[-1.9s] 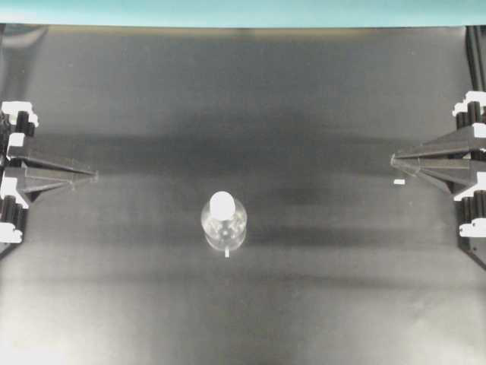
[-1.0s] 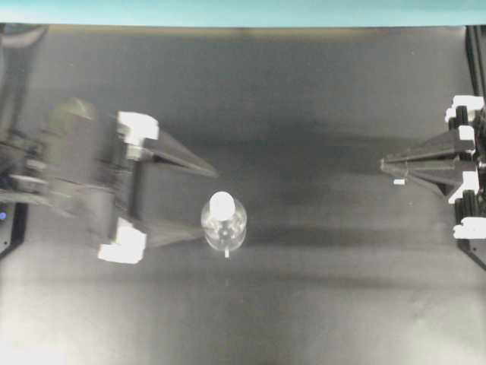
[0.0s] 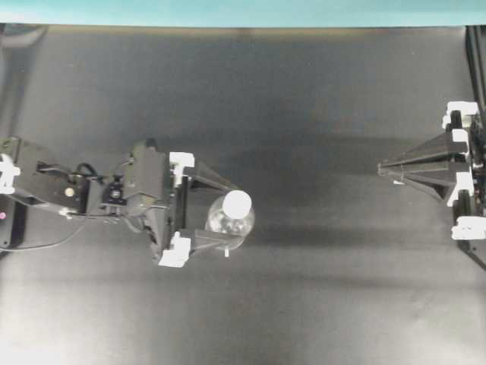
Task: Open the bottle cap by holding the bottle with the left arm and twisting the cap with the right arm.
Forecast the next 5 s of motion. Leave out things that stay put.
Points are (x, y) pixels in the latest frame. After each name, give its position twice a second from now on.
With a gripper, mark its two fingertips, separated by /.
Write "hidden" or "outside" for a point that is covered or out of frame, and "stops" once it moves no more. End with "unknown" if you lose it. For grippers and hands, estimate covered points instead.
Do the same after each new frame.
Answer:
clear plastic bottle: (231, 219) (231, 221) (230, 221) (221, 221) (220, 221) (221, 222) stops
white bottle cap: (237, 205) (238, 209) (237, 211) (219, 205) (218, 206) (218, 207) (221, 208) hidden hidden hidden hidden
robot's left gripper: (241, 189)/(240, 241) (243, 200)/(241, 251) (240, 201)/(238, 251) (232, 207)/(231, 254) (230, 212)/(229, 250) (230, 214)/(229, 253) stops
robot's right gripper: (388, 172)/(387, 165) (386, 173)/(386, 166) (386, 173)/(386, 166) (382, 174)/(382, 167) (381, 175)/(381, 168) (366, 202)/(367, 195) (243, 219)/(277, 179) (201, 214)/(244, 182) (205, 218)/(241, 191) (219, 218)/(237, 197) (238, 223)/(236, 194)

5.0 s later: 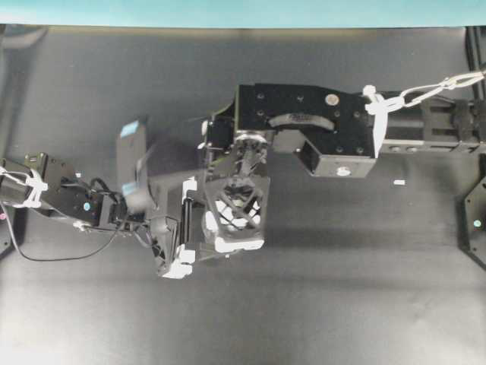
robot's right gripper: (238, 222)/(236, 194) (241, 223)/(228, 197) (242, 224)/(229, 198) (244, 231)/(228, 179) (229, 217)/(264, 174) (212, 221)/(255, 187) (214, 220)/(241, 198) (224, 220)/(241, 197) (241, 220)/(238, 193) (249, 217)/(236, 192) (251, 217)/(238, 191)

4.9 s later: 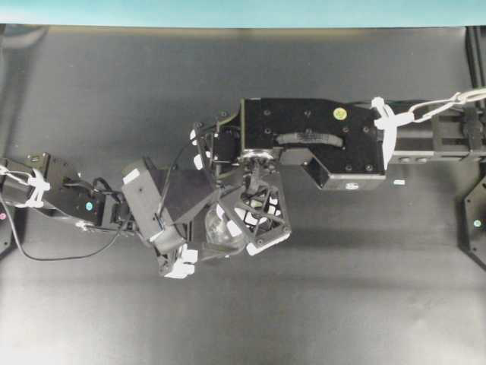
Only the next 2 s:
robot's right gripper: (251, 217)/(238, 191) (254, 223)/(235, 184) (260, 223)/(239, 170) (282, 219)/(264, 163) (282, 220)/(272, 160)

